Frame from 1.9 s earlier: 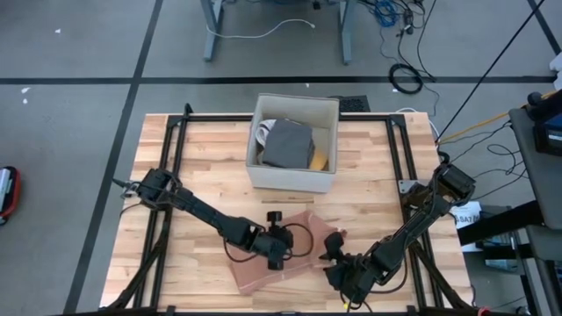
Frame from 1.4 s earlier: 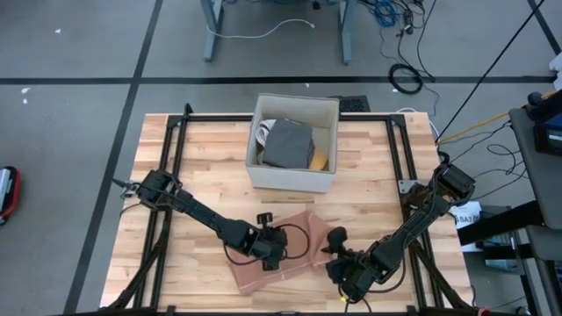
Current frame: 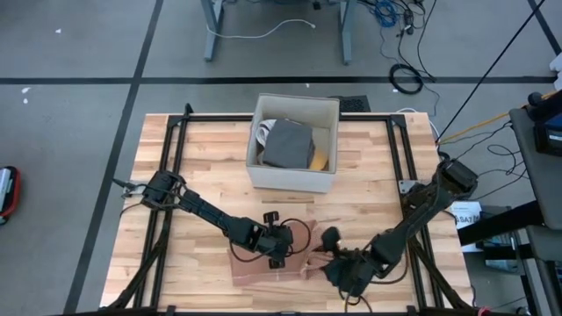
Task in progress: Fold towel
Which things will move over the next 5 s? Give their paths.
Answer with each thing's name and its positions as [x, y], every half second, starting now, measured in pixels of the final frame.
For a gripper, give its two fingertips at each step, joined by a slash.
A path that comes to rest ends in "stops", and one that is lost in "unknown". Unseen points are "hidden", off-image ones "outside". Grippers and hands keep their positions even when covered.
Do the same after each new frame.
dusty pink towel: [283, 252] [287, 252] [287, 251] [287, 251] [287, 251] [287, 251] [285, 251] [282, 250] [279, 244] [275, 236] [275, 236]
robot's left gripper: [286, 236]/[287, 241] [288, 235]/[288, 241] [288, 235]/[289, 241] [289, 236]/[290, 241] [289, 235]/[290, 240] [289, 235]/[290, 241] [290, 236]/[290, 242] [273, 231]/[273, 236] [274, 224]/[275, 229] [280, 218]/[281, 223] [280, 219]/[281, 224]
robot's right gripper: [317, 267]/[311, 251] [333, 262]/[331, 245] [336, 269]/[332, 252] [333, 269]/[331, 251] [331, 274]/[328, 257] [331, 268]/[329, 254] [333, 254]/[333, 253] [326, 244]/[326, 244] [319, 245]/[318, 245] [308, 238]/[308, 238] [305, 228]/[298, 220]

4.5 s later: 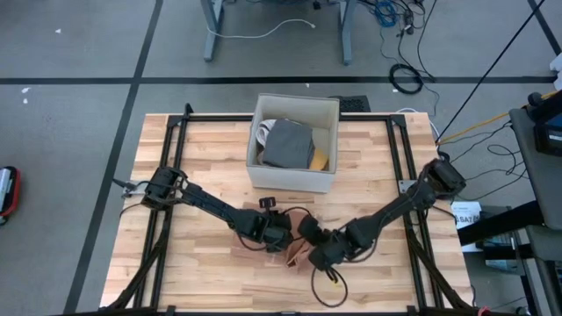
dusty pink towel: [275, 236] [275, 236] [275, 237] [275, 237] [274, 237] [274, 236] [281, 226] [301, 224] [306, 224] stops
robot's left gripper: [280, 218]/[281, 223] [280, 219]/[281, 224] [280, 219]/[280, 224] [278, 215]/[279, 220] [275, 218]/[276, 223] [268, 251]/[268, 257] [262, 262]/[263, 268] [263, 252]/[265, 257] [258, 245]/[260, 250] [262, 237]/[264, 242] [269, 240]/[270, 245]
robot's right gripper: [308, 238]/[308, 238] [305, 228]/[298, 220] [310, 223]/[304, 215] [302, 243]/[301, 231] [296, 238]/[296, 226] [296, 238]/[296, 227] [304, 229]/[304, 218] [326, 229]/[326, 217] [315, 242]/[314, 229] [306, 245]/[305, 233] [299, 249]/[299, 236]

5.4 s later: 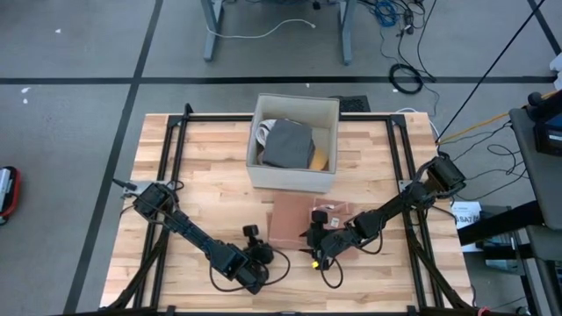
dusty pink towel: [312, 226] [313, 226] [313, 227] [311, 229] [306, 231] [304, 233] stops
robot's left gripper: [271, 243]/[272, 246] [272, 249]/[272, 249] [272, 250]/[272, 250] [283, 254]/[283, 254] [302, 253]/[302, 253] [305, 249]/[305, 249] [306, 249]/[306, 249] [311, 248]/[311, 248] [317, 250]/[314, 259] [313, 245]/[311, 257] [289, 253]/[286, 263]
robot's right gripper: [300, 248]/[299, 236] [305, 248]/[305, 235] [327, 243]/[327, 231] [317, 250]/[318, 239] [305, 251]/[306, 239] [310, 253]/[310, 241] [330, 253]/[331, 241] [321, 256]/[322, 244] stops

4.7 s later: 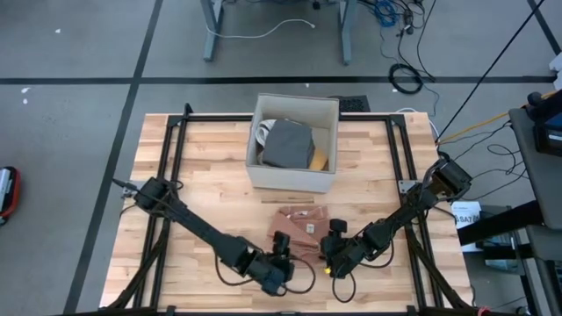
dusty pink towel: [303, 236] [303, 236] [303, 236] [306, 235] [308, 233] [308, 231] [308, 231] [308, 231] [308, 231] [314, 231] [322, 229]
robot's left gripper: [300, 256]/[297, 267] [290, 241]/[288, 251] [288, 233]/[286, 242] [300, 210]/[300, 218] [312, 206]/[311, 215] [299, 221]/[300, 229] [293, 233]/[295, 243] [291, 232]/[293, 243] [291, 234]/[293, 244] [293, 233]/[295, 243] [300, 230]/[302, 241]
robot's right gripper: [321, 256]/[321, 244] [321, 256]/[321, 244] [321, 256]/[321, 244] [321, 256]/[321, 244] [321, 256]/[321, 244] [320, 256]/[320, 244] [313, 236]/[315, 223] [305, 212]/[309, 200] [299, 211]/[302, 201] [305, 206]/[305, 205] [325, 206]/[326, 204]

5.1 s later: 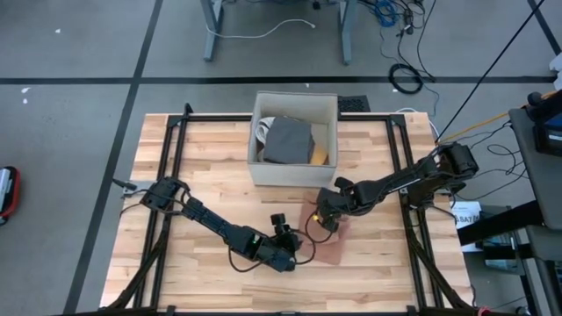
dusty pink towel: [323, 229] [323, 230] [322, 231] [321, 230] [321, 228] [323, 226] [329, 227] [336, 232] [333, 233] [330, 233] [327, 233]
robot's left gripper: [300, 230]/[302, 241] [309, 244]/[309, 255] [312, 249]/[311, 260] [312, 257]/[310, 269] [316, 256]/[314, 267] [316, 254]/[313, 265] [309, 245]/[307, 256] [305, 241]/[304, 251] [303, 240]/[302, 250] [297, 243]/[295, 254] [294, 245]/[291, 256]
robot's right gripper: [326, 206]/[326, 205] [323, 210]/[325, 202] [322, 212]/[325, 200] [325, 220]/[325, 208] [335, 246]/[333, 234] [336, 246]/[333, 234] [334, 242]/[333, 242] [327, 260]/[327, 260] [317, 264]/[317, 263] [320, 273]/[316, 262] [322, 269]/[317, 255]

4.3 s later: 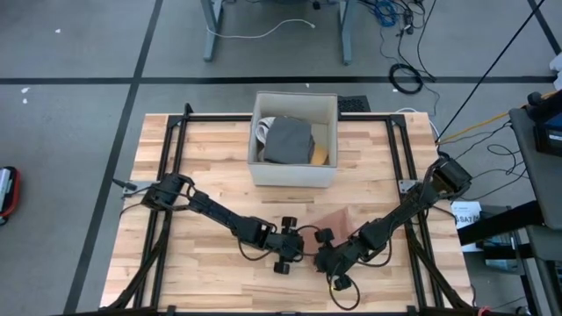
dusty pink towel: [331, 233] [328, 233] [325, 233] [322, 233] [321, 233] [320, 233] [320, 235] [318, 236] [316, 238] [313, 234] [301, 178]
robot's left gripper: [301, 243]/[300, 253] [296, 242]/[294, 253] [293, 253]/[289, 264] [303, 249]/[299, 259] [303, 251]/[299, 261] [304, 248]/[301, 259] [305, 244]/[304, 248] [307, 240]/[307, 241] [309, 239]/[309, 241] [308, 240]/[307, 241] [297, 186]/[297, 187]
robot's right gripper: [317, 269]/[315, 263] [322, 272]/[317, 257] [321, 264]/[317, 251] [316, 252]/[316, 250] [315, 252]/[315, 251] [312, 249]/[312, 248] [312, 250]/[312, 248] [320, 256]/[318, 245] [325, 252]/[324, 244] [325, 248]/[325, 246] [325, 193]/[325, 191]

